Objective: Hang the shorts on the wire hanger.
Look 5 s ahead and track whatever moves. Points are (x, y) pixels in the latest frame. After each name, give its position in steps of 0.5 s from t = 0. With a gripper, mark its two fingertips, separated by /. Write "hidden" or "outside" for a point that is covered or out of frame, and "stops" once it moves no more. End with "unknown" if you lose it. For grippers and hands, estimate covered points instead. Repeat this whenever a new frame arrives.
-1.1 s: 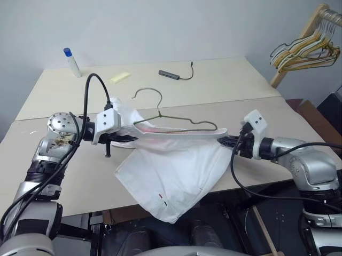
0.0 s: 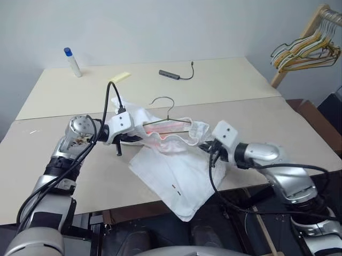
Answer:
white shorts: (174, 159) (177, 158) (180, 158) (182, 159) (221, 151) (281, 134) (307, 137) (311, 146) (311, 150) (311, 151) (316, 159)
wire hanger: (168, 124) (172, 121) (178, 119) (183, 117) (259, 114) hidden hidden hidden hidden hidden hidden
left gripper: (141, 137)/(143, 139) (143, 135)/(145, 137) (147, 133)/(149, 135) (150, 131)/(152, 133) (149, 62)/(165, 76) (164, 41)/(184, 56) (171, 42)/(190, 60) (179, 50)/(196, 71) (171, 64)/(189, 85) (156, 84)/(174, 104) (142, 111)/(158, 131)
right gripper: (200, 143)/(198, 146) (202, 142)/(197, 148) (203, 140)/(200, 144) (204, 138)/(203, 141) (252, 143)/(251, 146) (308, 119)/(306, 123) outside outside outside outside (227, 87)/(210, 108)

